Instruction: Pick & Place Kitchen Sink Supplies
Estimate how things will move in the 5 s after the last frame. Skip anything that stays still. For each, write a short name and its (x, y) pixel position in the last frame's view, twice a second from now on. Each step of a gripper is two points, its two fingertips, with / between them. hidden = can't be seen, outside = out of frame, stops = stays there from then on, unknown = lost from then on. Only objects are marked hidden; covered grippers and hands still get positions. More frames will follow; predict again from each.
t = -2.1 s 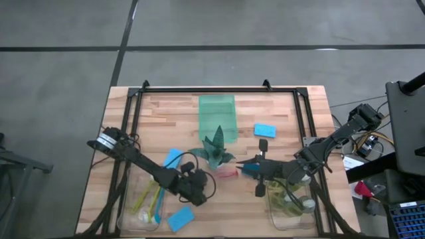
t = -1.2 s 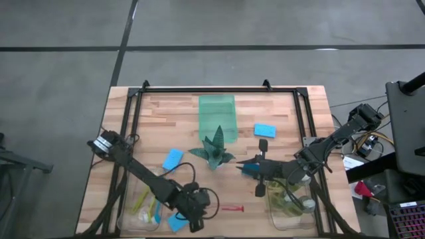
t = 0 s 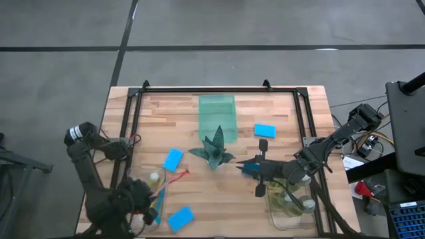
red dish brush: (163, 188) (153, 188) (144, 188) (134, 190) (125, 193) (134, 191) (145, 192) (151, 194) stops
clear plastic bin with brushes: (142, 200) (142, 200) (142, 200) (140, 200) (139, 200) (141, 197) (146, 194) stops
robot's left gripper: (155, 196)/(156, 198) (136, 196)/(138, 198) (129, 195)/(131, 197) (128, 196)/(129, 197) (115, 198)/(117, 200) (126, 193)/(128, 194) (140, 198)/(142, 199) (144, 196)/(147, 198) (147, 192)/(153, 199) (181, 203)/(183, 213) (187, 212)/(188, 222)

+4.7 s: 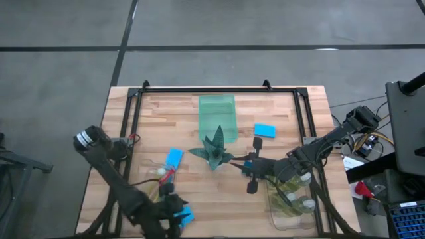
blue sponge: (180, 218) (180, 218) hidden hidden (188, 207) (191, 188) (188, 142) (198, 105) (213, 101) (216, 114) (216, 121)
robot's left gripper: (187, 204)/(189, 214) (188, 220)/(188, 230) (185, 218)/(186, 227) (185, 217)/(185, 218) (191, 213)/(191, 213) (194, 196)/(194, 196) (192, 149)/(192, 149) (201, 102)/(201, 102) (215, 102)/(215, 102) (217, 117)/(217, 117) (217, 122)/(217, 122)

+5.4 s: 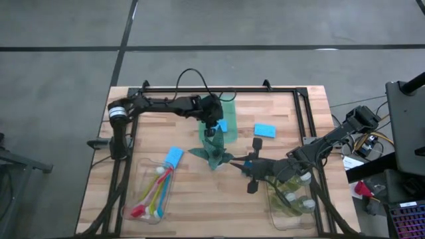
blue sponge: (173, 158) (173, 158) (173, 158) (173, 158) (173, 158) (173, 158) (173, 158) (174, 157) (175, 152) (186, 128) (205, 115)
robot's left gripper: (216, 120)/(217, 122) (193, 118)/(194, 122) (175, 137)/(175, 140) (177, 145)/(177, 151) (178, 146)/(177, 152) (181, 143)/(181, 149) (180, 145)/(184, 149) (180, 148)/(182, 151) (185, 146)/(185, 146) (191, 120)/(191, 120) (217, 100)/(217, 100)

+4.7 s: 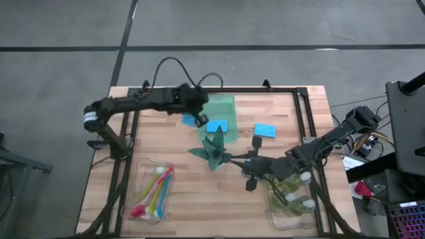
blue sponge: (191, 116) (214, 115) (214, 120) stops
robot's left gripper: (198, 106)/(198, 106) (220, 103)/(220, 103) (223, 112)/(223, 112) (224, 115)/(225, 116) (223, 111)/(225, 115) (217, 103)/(217, 103) (196, 123)/(196, 123) (181, 145)/(181, 145) (169, 145)/(169, 145) (164, 146)/(164, 146) (165, 150)/(165, 150)
robot's right gripper: (230, 160)/(231, 157) (230, 160)/(231, 157) (230, 160)/(231, 157) (230, 160)/(231, 157) (230, 160)/(231, 157) (232, 152)/(233, 149) stops

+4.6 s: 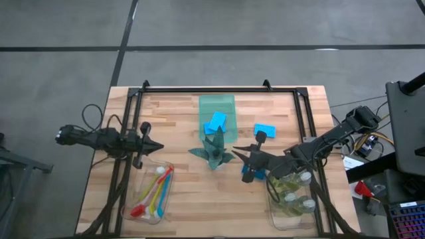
robot's right gripper: (232, 150)/(233, 147) (232, 149)/(233, 146) (232, 147)/(233, 145) (245, 134)/(246, 132) (256, 127)/(257, 125) (252, 132)/(256, 123) (263, 133)/(265, 125) (266, 137)/(269, 129) (263, 137)/(266, 130) (262, 135)/(263, 133) (262, 131)/(262, 131)

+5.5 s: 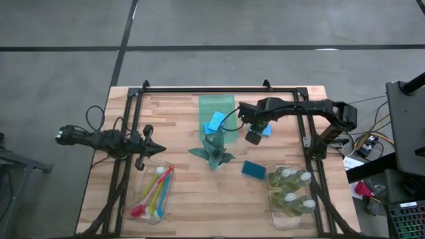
blue sponge: (260, 129) (260, 129) (260, 129) hidden hidden (250, 116) (230, 109) (218, 109) (216, 118) stops
robot's right gripper: (256, 128)/(256, 128) (256, 135)/(258, 130) (258, 135)/(260, 127) (259, 135)/(261, 128) (258, 130)/(258, 130) (251, 121)/(251, 121) (227, 113)/(227, 113) (217, 117)/(217, 117) (217, 123)/(217, 123) (218, 121)/(220, 115) (230, 140)/(232, 134)

